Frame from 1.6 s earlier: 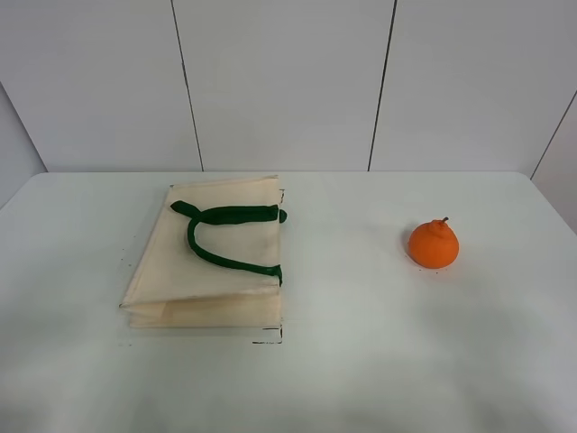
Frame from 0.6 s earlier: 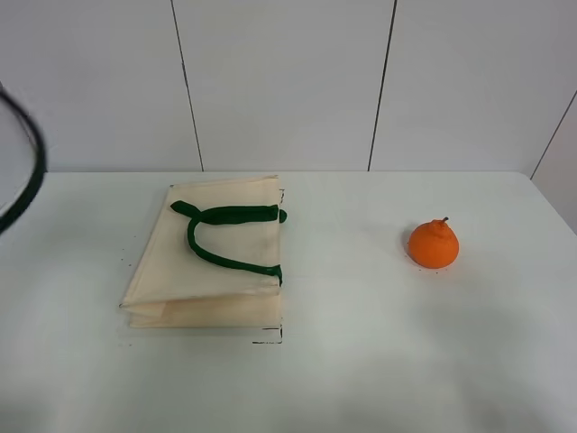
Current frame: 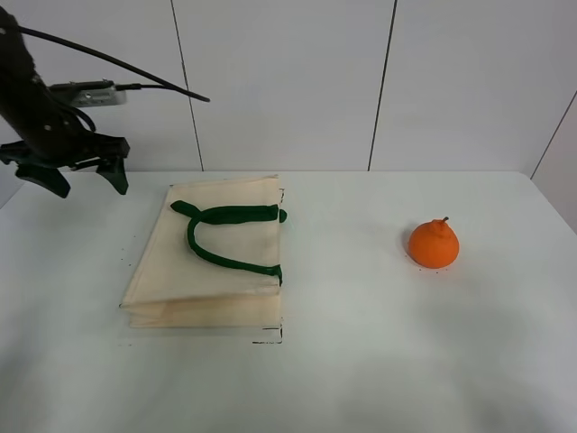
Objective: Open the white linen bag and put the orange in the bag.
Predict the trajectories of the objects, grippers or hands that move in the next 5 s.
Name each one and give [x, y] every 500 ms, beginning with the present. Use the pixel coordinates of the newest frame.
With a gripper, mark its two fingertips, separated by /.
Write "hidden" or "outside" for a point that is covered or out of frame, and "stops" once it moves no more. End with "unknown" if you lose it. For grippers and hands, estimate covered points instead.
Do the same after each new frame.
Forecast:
white linen bag with green handles: [209, 254] [209, 254] [209, 254] [209, 254] [209, 254] [210, 248] [216, 236] [236, 225] stops
left gripper: [65, 197]/[124, 194] [126, 220]/[179, 218] [174, 241]/[222, 240] [183, 252]/[216, 251] [197, 232]/[202, 232] [199, 146]/[205, 145] [192, 78]/[199, 77] [186, 57]/[192, 57] stops
right gripper: outside outside outside outside outside outside outside outside [463, 221]/[531, 221] [417, 226]/[474, 224] [412, 245]/[458, 239]

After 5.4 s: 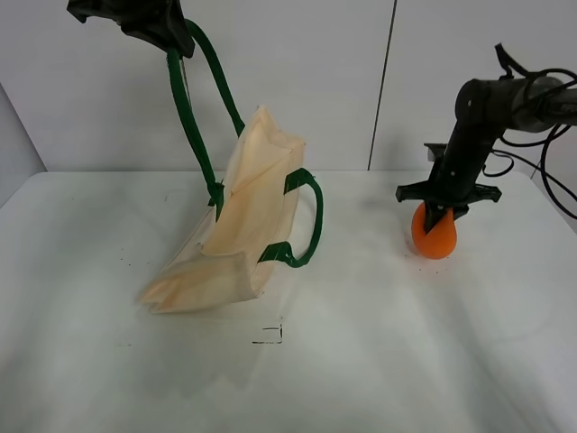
orange: [434, 230] [362, 204] [289, 177] [243, 209] [215, 244] [217, 247] stops
right gripper: [426, 231]/[450, 219] [354, 205]/[380, 194] [281, 179]/[311, 169] [239, 186]/[282, 180] [263, 191]/[317, 179] [329, 164]/[382, 153] [425, 161]/[478, 159] [476, 219]/[526, 219] [528, 277]/[573, 279] outside outside

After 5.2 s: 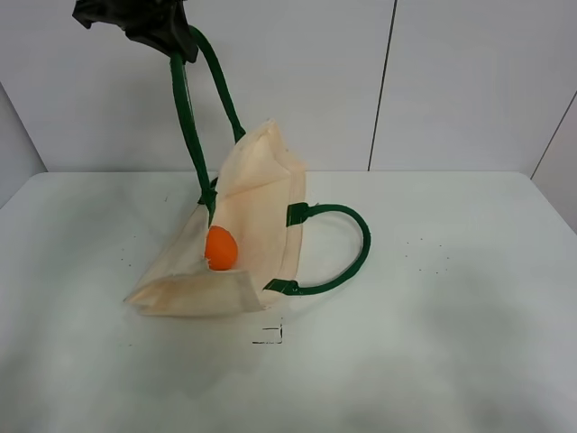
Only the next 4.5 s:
white linen bag with green handles: [236, 235] [238, 253] stops
left gripper: [188, 62]/[194, 61] [224, 165]/[232, 164] [191, 181]/[221, 185] [131, 181]/[174, 184] [78, 187]/[125, 187] [26, 240]/[68, 237] outside outside outside outside

